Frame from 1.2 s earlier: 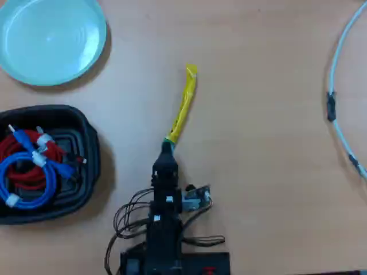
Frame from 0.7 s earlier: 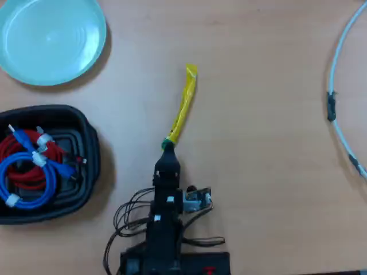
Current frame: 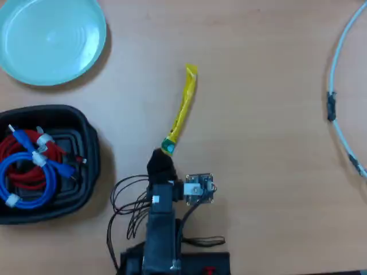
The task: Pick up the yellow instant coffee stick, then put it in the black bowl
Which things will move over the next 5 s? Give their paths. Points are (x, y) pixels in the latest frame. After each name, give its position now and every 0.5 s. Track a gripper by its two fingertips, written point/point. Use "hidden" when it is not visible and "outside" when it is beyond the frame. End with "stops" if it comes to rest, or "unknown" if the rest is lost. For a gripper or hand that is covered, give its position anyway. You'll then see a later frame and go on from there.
yellow instant coffee stick: (183, 110) (183, 110) (183, 110) (183, 110) (183, 110) (183, 110) (184, 111) (185, 112) (173, 110) (161, 107) (142, 112)
gripper: (155, 160)/(163, 189) (151, 136)/(166, 162) (155, 125)/(178, 143) (162, 114)/(186, 129) (163, 116)/(186, 130) (159, 117)/(182, 130) (171, 128)/(180, 133) (178, 133)/(179, 134) (170, 134)/(171, 135) (161, 126)/(162, 126) (133, 129)/(134, 130)

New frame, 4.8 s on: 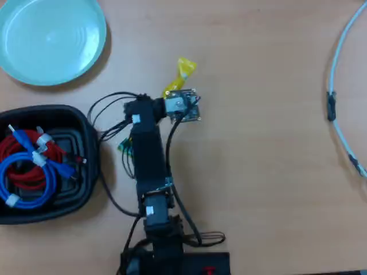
yellow instant coffee stick: (154, 106) (124, 122) (93, 138) (62, 153) (36, 155) (23, 160) (29, 159) (52, 164) stops
gripper: (149, 125)/(150, 126) (120, 133)/(121, 134) (94, 148)/(96, 149) (62, 162)/(64, 163) (32, 165)/(34, 165) (16, 171)/(17, 171) (16, 170)/(28, 171) (40, 153)/(62, 159) (87, 118)/(105, 132) (149, 130)/(155, 148) (164, 152)/(164, 170)

